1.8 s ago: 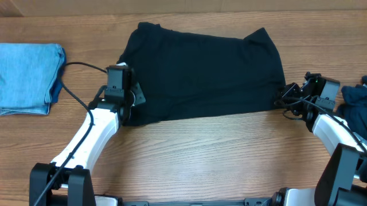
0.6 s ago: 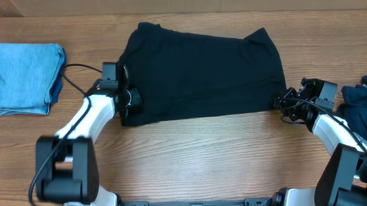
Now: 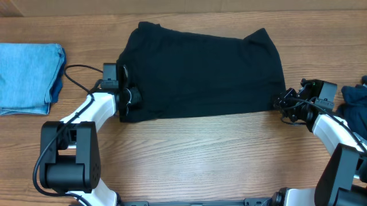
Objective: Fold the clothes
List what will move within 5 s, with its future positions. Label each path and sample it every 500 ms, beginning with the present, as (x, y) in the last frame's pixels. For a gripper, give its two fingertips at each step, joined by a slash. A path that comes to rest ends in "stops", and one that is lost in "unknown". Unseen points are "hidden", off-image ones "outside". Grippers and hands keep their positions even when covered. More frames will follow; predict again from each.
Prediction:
black shirt: (198, 75) (198, 75) (197, 75) (197, 75) (198, 76) (201, 82) (205, 84) stops
robot's left gripper: (135, 95)/(136, 95) (124, 102)/(136, 96) (112, 101)/(125, 92) (130, 108)/(141, 102) (127, 96)/(139, 93) (118, 109)/(133, 106) (128, 120)/(138, 117) (124, 118)/(138, 115) (130, 112)/(140, 111) (138, 114)/(144, 113) (126, 110)/(132, 108)
robot's right gripper: (271, 97)/(272, 99) (267, 94)/(275, 104) (273, 95)/(282, 103) (274, 98)/(287, 108) (273, 107)/(276, 110) (283, 123)/(286, 126) (285, 123)/(288, 127) (285, 123)/(287, 127) (284, 123)/(288, 127) (284, 123)/(288, 127) (288, 122)/(292, 127)

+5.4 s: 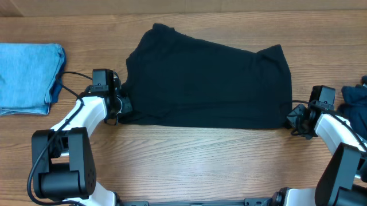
black shirt: (204, 84) (200, 85) (200, 85) (200, 85) (200, 85) (200, 87) (199, 89) (199, 92) stops
robot's left gripper: (122, 110)/(129, 107) (116, 110)/(131, 105) (113, 88)/(131, 83) (137, 108)/(153, 105) (138, 108)/(152, 106) (138, 111)/(152, 108) (138, 119)/(150, 116) (138, 122)/(150, 120) (139, 82)/(158, 78) (147, 70)/(166, 66) (148, 76)/(166, 72)
robot's right gripper: (293, 120)/(299, 127) (289, 103)/(301, 115) (280, 89)/(291, 100) (257, 107)/(259, 109) (255, 109)/(257, 111) (256, 116)/(258, 117) (266, 128)/(267, 128) (271, 123)/(274, 125) (265, 77)/(273, 82) (264, 52)/(275, 59) (269, 47)/(280, 54)

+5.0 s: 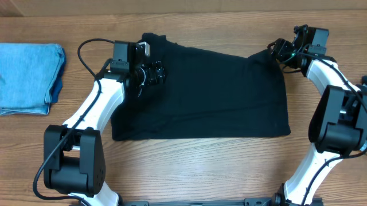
robot's left gripper: (148, 76)/(166, 72) (149, 78)/(166, 74) (149, 77)/(166, 74) (149, 77)/(166, 74) (148, 76)/(166, 73) (127, 53)/(148, 47) (125, 50)/(143, 43) (128, 50)/(144, 44) (138, 52)/(149, 49) (138, 54)/(143, 52) (135, 54)/(140, 52)
robot's right gripper: (269, 47)/(280, 54) (267, 54)/(277, 59) (266, 56)/(272, 59) (279, 57)/(279, 57) (279, 53)/(289, 60) (279, 46)/(294, 57) (277, 52)/(290, 63) (276, 55)/(289, 64) (276, 55)/(289, 65) (282, 55)/(295, 64) (279, 50)/(291, 58)

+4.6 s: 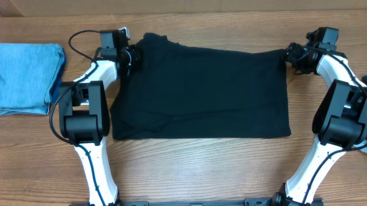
robot's left gripper: (137, 54)/(142, 52) (135, 54)/(140, 52) (135, 54)/(140, 52) (135, 49)/(141, 47) (132, 47)/(141, 44) (135, 49)/(144, 46) (140, 46)/(144, 44) (136, 40)/(138, 39) (129, 45)/(141, 42) (137, 44)/(147, 42) (144, 43)/(145, 43)
robot's right gripper: (284, 52)/(297, 61) (277, 50)/(289, 58) (278, 55)/(282, 57) (281, 56)/(281, 56) (278, 56)/(280, 57) (278, 56)/(280, 57) (278, 56)/(280, 58) (279, 58)/(279, 58) (278, 54)/(283, 57) stops

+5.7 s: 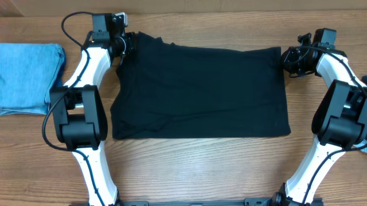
robot's left gripper: (136, 42)/(136, 42) (136, 46)/(136, 46) (136, 44)/(136, 44) (136, 44)/(136, 44) (136, 44)/(136, 44) (136, 52)/(137, 52) (134, 62)/(140, 61) (122, 40)/(137, 38) (140, 44)/(154, 43) (140, 48)/(152, 47) (148, 50)/(149, 49)
robot's right gripper: (278, 62)/(278, 62) (276, 53)/(282, 58) (275, 47)/(287, 55) (272, 51)/(278, 55) (274, 56)/(274, 56) (276, 54)/(276, 54) (273, 63)/(273, 64) stops

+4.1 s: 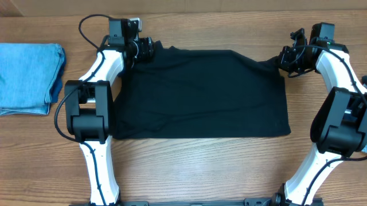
robot's left gripper: (139, 47)/(153, 45) (142, 50)/(154, 49) (148, 48)/(148, 48) (147, 27)/(147, 27) (150, 39)/(150, 39) (143, 24)/(143, 24) (145, 24)/(145, 24) (145, 24)/(146, 24) (146, 25)/(146, 25) (146, 25)/(146, 25) (146, 28)/(146, 28)
robot's right gripper: (273, 62)/(273, 63) (273, 63)/(273, 63) (273, 63)/(273, 63) (273, 63)/(273, 63) (273, 63)/(273, 63) (273, 63)/(273, 63) (273, 60)/(276, 61) (272, 57)/(281, 61) (268, 65)/(276, 69) (269, 67)/(269, 67) (275, 53)/(275, 53)

